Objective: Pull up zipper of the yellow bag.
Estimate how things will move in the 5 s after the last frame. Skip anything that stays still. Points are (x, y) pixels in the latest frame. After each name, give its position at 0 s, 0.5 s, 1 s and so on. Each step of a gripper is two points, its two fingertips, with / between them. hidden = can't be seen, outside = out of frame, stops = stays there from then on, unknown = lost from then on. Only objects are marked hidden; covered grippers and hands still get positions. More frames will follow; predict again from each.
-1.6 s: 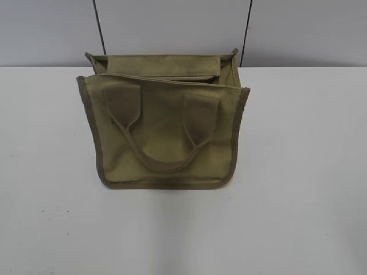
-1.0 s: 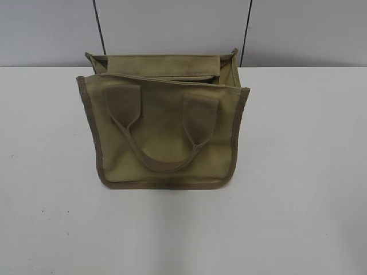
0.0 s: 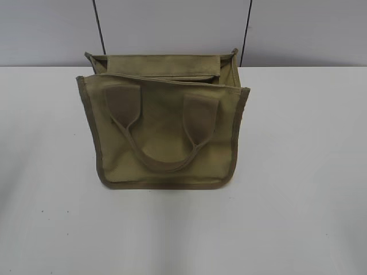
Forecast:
robot's left gripper: outside outside/(14, 78) (46, 90)/(57, 97) (78, 110)/(83, 117) (107, 117)/(112, 124) (109, 117)/(115, 123) (111, 117)/(111, 118) (106, 113)/(106, 113) (90, 114)/(90, 114) (62, 87)/(62, 87) (45, 66)/(45, 66)

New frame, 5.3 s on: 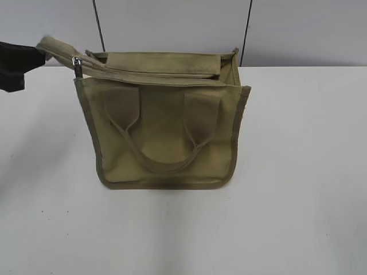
robot's left gripper: (42, 57)/(42, 57) (54, 42)/(54, 42) (54, 34)/(54, 34) (49, 26)/(50, 26) (52, 25)/(52, 25) (52, 24)/(52, 24) (55, 22)/(55, 22) (56, 21)/(56, 21) (53, 24)/(53, 24) (52, 27)/(52, 27) (52, 28)/(52, 28)
robot's right gripper: outside outside (293, 102)/(322, 93) (87, 54)/(120, 55) (65, 57)/(90, 56) (80, 59)/(102, 59) (80, 55)/(96, 57) (86, 51)/(87, 51) (93, 59)/(93, 59) (97, 50)/(97, 50) (95, 46)/(95, 46)

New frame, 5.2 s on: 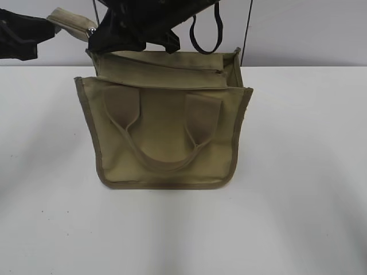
robot's left gripper: (51, 29)/(51, 29) (53, 27)/(53, 27) (53, 25)/(53, 25) (55, 24)/(55, 24) (55, 24)/(55, 24) (55, 24)/(55, 24) (52, 27)/(52, 27) (48, 31)/(48, 31) (43, 34)/(43, 34) (32, 28)/(32, 28) (32, 30)/(32, 30)
robot's right gripper: (94, 45)/(94, 45) (85, 50)/(86, 50) (81, 49)/(84, 50) (77, 47)/(86, 50) (61, 48)/(77, 53) (68, 49)/(73, 51) (78, 59)/(78, 59) (94, 46)/(94, 46) (112, 60)/(112, 60) (138, 82)/(138, 82) (204, 76)/(204, 76)

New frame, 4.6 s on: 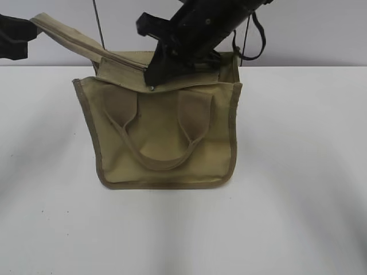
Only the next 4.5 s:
robot's left gripper: (33, 29)/(33, 29) (33, 29)/(33, 29) (33, 28)/(35, 29) (0, 89)/(26, 93) (7, 154)/(34, 156) outside/(5, 194) outside stops
robot's right gripper: (148, 82)/(148, 82) (215, 79)/(215, 79) (222, 78)/(224, 78) (227, 51)/(251, 50) (299, 32)/(329, 23) outside outside outside outside outside

